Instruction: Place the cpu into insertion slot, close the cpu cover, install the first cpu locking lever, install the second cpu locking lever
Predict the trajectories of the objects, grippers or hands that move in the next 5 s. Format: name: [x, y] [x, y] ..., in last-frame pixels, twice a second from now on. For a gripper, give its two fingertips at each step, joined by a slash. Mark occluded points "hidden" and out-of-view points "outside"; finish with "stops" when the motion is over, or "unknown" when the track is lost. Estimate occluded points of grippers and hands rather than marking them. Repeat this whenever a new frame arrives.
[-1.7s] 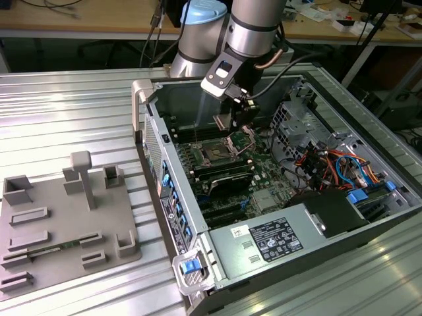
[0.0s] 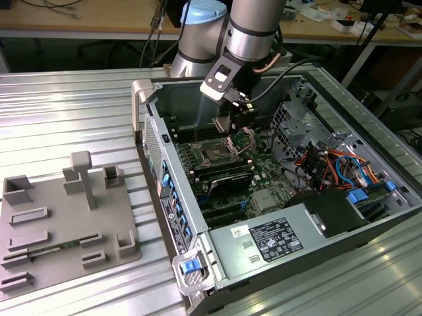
gripper: [233, 130]/[225, 115] [233, 130]/[225, 116] [233, 131]/[225, 116] [233, 131]/[224, 117] [233, 131]/[224, 117] [232, 132]/[224, 118] [232, 133]/[224, 118] [232, 133]/[224, 119] [232, 133]/[224, 119] [232, 134]/[223, 119] [230, 138]/[222, 124]

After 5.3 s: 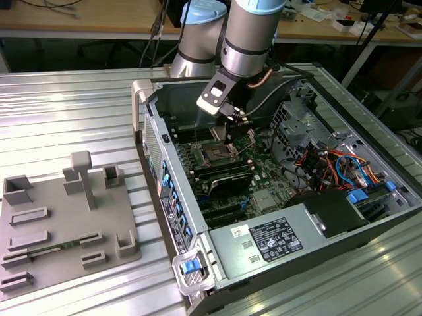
square silver CPU chip: [223, 133] [222, 136] [220, 140] [219, 143] [218, 145] stops
gripper: [229, 140]/[222, 126] [228, 143]/[220, 129] [227, 146]/[219, 132] [225, 150]/[217, 136] [224, 151]/[216, 138] stops

